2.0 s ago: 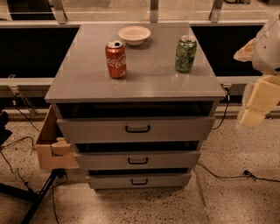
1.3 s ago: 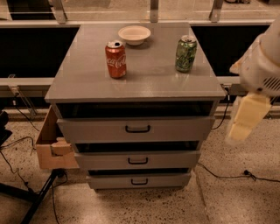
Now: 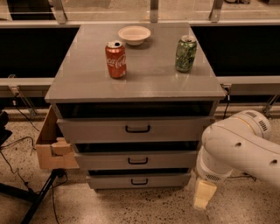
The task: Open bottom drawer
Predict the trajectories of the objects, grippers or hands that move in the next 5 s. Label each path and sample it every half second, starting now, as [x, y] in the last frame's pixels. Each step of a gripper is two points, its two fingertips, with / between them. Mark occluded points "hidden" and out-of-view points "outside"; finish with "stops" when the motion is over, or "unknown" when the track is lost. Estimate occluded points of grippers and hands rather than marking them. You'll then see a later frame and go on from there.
robot gripper: [199, 209]/[199, 199] [191, 213]/[191, 203] [178, 218]/[179, 210] [168, 222]/[169, 215] [165, 222]/[166, 216] [165, 221]/[166, 214] [169, 217]/[169, 210] [171, 213]/[171, 207] [171, 210]/[172, 204] [171, 202]/[171, 192] [170, 195]/[171, 179]

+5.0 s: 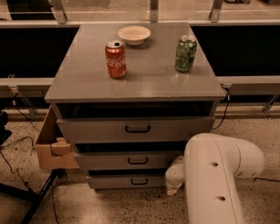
grey drawer with black handle: [139, 180] [139, 180] [139, 182] [139, 184] [139, 185] [139, 185] [139, 185] [139, 187] [139, 189] [139, 198] [139, 201]
robot gripper: [170, 195]/[171, 179] [170, 190]/[171, 179] [171, 188]/[171, 180] [171, 188]/[171, 183] [171, 190]/[171, 186] [170, 200]/[171, 189] [171, 206]/[171, 195] [170, 212]/[170, 198] [168, 217]/[168, 202] [170, 222]/[170, 218] [171, 222]/[171, 222]

